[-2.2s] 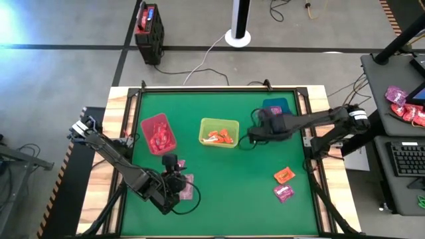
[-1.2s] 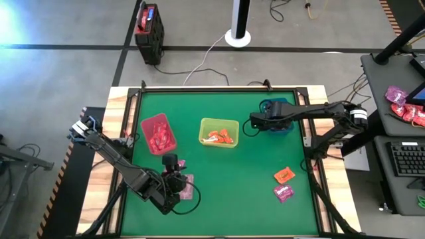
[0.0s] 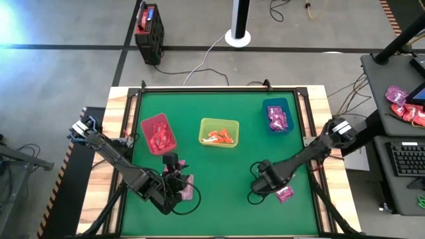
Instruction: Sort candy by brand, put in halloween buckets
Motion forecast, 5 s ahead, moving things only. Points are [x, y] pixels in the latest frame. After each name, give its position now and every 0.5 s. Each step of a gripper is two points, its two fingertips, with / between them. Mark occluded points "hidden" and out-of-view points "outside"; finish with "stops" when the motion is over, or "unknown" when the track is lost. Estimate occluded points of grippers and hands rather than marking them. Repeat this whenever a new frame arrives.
orange candy packet: hidden [285, 176] hidden [236, 137] [228, 134] [220, 129] stops
purple candy packet: [175, 165] [175, 165] [175, 165] [175, 165] [175, 165] [175, 165] [175, 165] [175, 165] [175, 164] [175, 165] [192, 171]
robot's left gripper: [189, 166]/[190, 175] [189, 165]/[190, 174] [189, 165]/[190, 174] [189, 165]/[190, 174] [189, 165]/[190, 174] [187, 170]/[188, 179] [176, 171]/[177, 179] [177, 168]/[178, 175] [176, 168]/[177, 174] [176, 170]/[176, 171] [190, 174]/[190, 174]
robot's right gripper: [272, 184]/[279, 178] [277, 181]/[281, 177] [277, 178]/[277, 178] [246, 158]/[246, 158] [225, 128]/[226, 127] [222, 139]/[227, 133] [231, 164]/[235, 157] [231, 162]/[236, 154] [231, 160]/[236, 153] [231, 160]/[236, 153] [227, 166]/[231, 157]

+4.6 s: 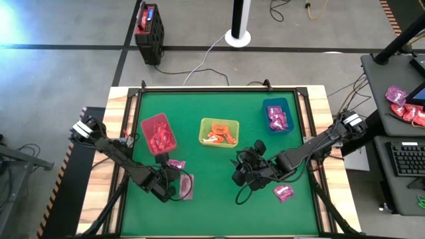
purple candy packet: [175, 165] [196, 172] [211, 173] [215, 178] [219, 175] [237, 148] [272, 123] [275, 121] stops
robot's left gripper: [177, 171]/[177, 171] [194, 177]/[194, 177] [208, 178]/[208, 178] [210, 185]/[210, 185] [211, 178]/[211, 178] [206, 164]/[206, 172] [205, 164]/[206, 172] [205, 165]/[205, 173] [174, 184]/[176, 191] [163, 188]/[167, 193] [164, 189]/[167, 193]
robot's right gripper: [231, 160]/[236, 153] [224, 170]/[227, 161] [220, 184]/[220, 174] [218, 182]/[218, 172] [218, 179]/[218, 179] [240, 145]/[240, 145] [279, 119]/[279, 119] [277, 120]/[282, 119] [262, 131]/[271, 128] [255, 134]/[263, 130] [255, 134]/[263, 130]

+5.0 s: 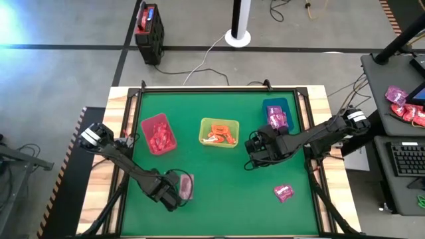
purple candy packet: [284, 193] [284, 193] [284, 193] [284, 193] [284, 193] [284, 193] [284, 193] [283, 192] [282, 191] [269, 185] [245, 167]
robot's left gripper: [164, 189]/[167, 193] [176, 191]/[176, 192] [203, 152]/[203, 152] [213, 129]/[213, 130] [214, 129]/[214, 136] [213, 148]/[212, 155] [200, 163]/[199, 171] [198, 165]/[197, 174] [197, 167]/[196, 175] [200, 169]/[200, 178] [207, 175]/[206, 183]
robot's right gripper: [255, 134]/[263, 130] [255, 134]/[263, 130] [254, 134]/[263, 131] [253, 134]/[262, 131] [253, 144]/[261, 140] [260, 182]/[266, 176] [285, 196]/[292, 190] [288, 195]/[295, 191] [284, 194]/[287, 192] [276, 189]/[276, 189] [248, 164]/[248, 164]

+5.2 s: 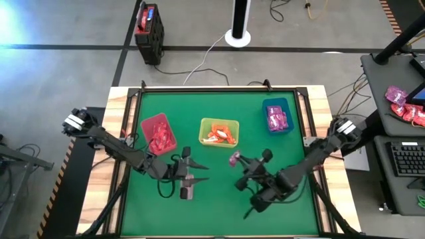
purple candy packet: [234, 159] [220, 161] [217, 165] [216, 168] [216, 171] [217, 179] [217, 181] [217, 182] [218, 181] [218, 180] hidden
robot's left gripper: [208, 170]/[208, 178] [214, 161]/[217, 172] [215, 161]/[217, 169] [215, 165]/[216, 166] [215, 171]/[215, 171] [216, 179]/[216, 180] [215, 182]/[215, 182] [216, 182]/[216, 182] [217, 183]/[217, 183] [214, 174]/[214, 180] [198, 171]/[198, 180]
robot's right gripper: [239, 157]/[239, 157] [222, 160]/[222, 160] [221, 162]/[221, 161] [220, 166]/[222, 164] [222, 172]/[226, 164] [222, 178]/[225, 167] [225, 170]/[226, 170] [225, 183]/[227, 173] [223, 183]/[223, 179] [226, 175]/[226, 175] [259, 122]/[259, 122]

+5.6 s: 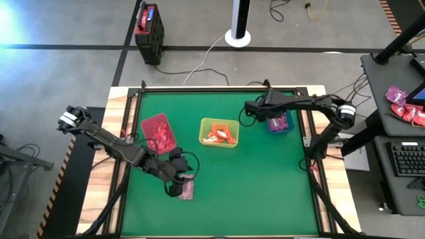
robot's left gripper: [193, 171]/[193, 180] [188, 176]/[188, 184] [188, 194]/[187, 203] [187, 192]/[187, 201] [187, 192]/[187, 198] [188, 199]/[188, 200] [183, 193]/[183, 196] [181, 188]/[180, 197] [179, 192]/[179, 201] [181, 190]/[181, 199] [180, 188]/[180, 197]
robot's right gripper: [278, 107]/[279, 106] [271, 110]/[278, 107] [255, 126]/[263, 122] [249, 142]/[257, 137] [245, 145]/[253, 140] [243, 148]/[251, 143] [230, 155]/[237, 149] [202, 178]/[204, 172] [193, 175]/[193, 174] [194, 178]/[194, 178] [194, 179]/[194, 179]

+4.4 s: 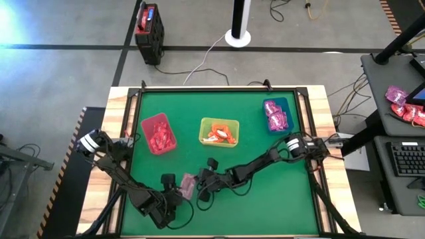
pale pink candy packet: [187, 186] [186, 185] [186, 186] [186, 185] [187, 183] [173, 161] [155, 138] [154, 136] [156, 138] [157, 140] [158, 141]
robot's left gripper: [181, 189]/[181, 198] [179, 189]/[179, 198] [181, 187]/[181, 195] [184, 188]/[184, 192] [183, 189]/[183, 189] [175, 173]/[175, 173] [153, 139]/[153, 139] [152, 139]/[152, 139] [156, 135]/[156, 135] [158, 137]/[161, 140] [181, 174]/[181, 180]
robot's right gripper: [194, 178]/[194, 178] [194, 179]/[194, 179] [194, 179]/[194, 179] [194, 180]/[194, 180] [195, 180]/[195, 180] [201, 173]/[201, 173] [204, 169]/[204, 169] [204, 169]/[204, 169] [204, 169]/[204, 169] [206, 170]/[206, 170] [216, 167]/[216, 167]

